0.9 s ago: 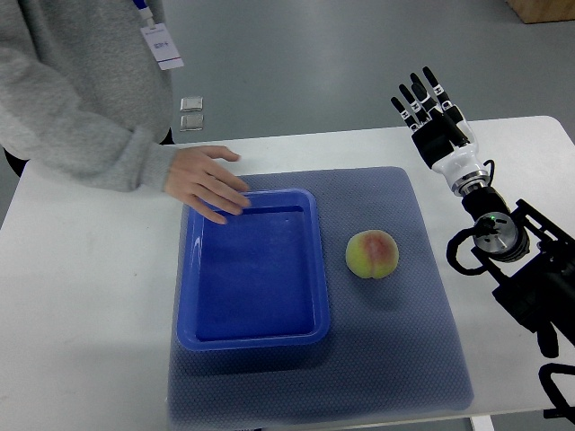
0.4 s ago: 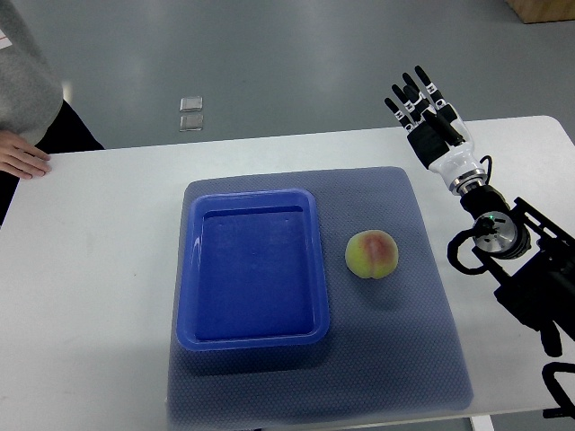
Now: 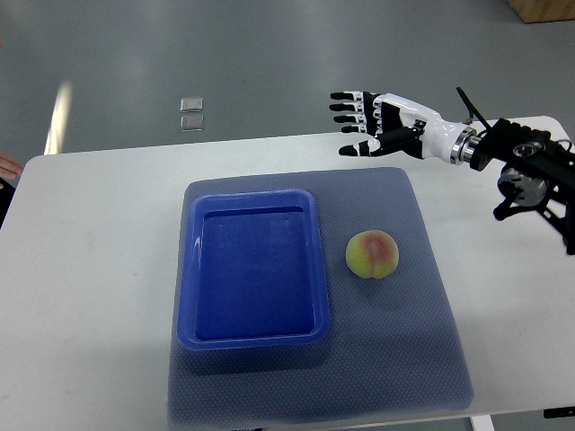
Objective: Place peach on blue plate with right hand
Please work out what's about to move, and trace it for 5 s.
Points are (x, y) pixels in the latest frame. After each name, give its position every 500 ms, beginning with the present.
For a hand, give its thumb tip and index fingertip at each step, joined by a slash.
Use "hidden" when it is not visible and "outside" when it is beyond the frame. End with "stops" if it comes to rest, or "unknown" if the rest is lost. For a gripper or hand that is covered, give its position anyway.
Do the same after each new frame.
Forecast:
yellow-red peach: (372, 254) (372, 254) (372, 254) (372, 254) (372, 254) (371, 242) (318, 228) (265, 214) (242, 220) (258, 245) (259, 246)
right robot hand: (341, 152)/(341, 129) (392, 213)/(348, 168) (387, 253)/(349, 207) (384, 270)/(349, 221) (367, 280)/(337, 228) (364, 263)/(341, 233) (311, 250)/(287, 221) (259, 237)/(233, 209) (236, 243)/(211, 215) (248, 251)/(226, 218) (238, 200)/(213, 145)

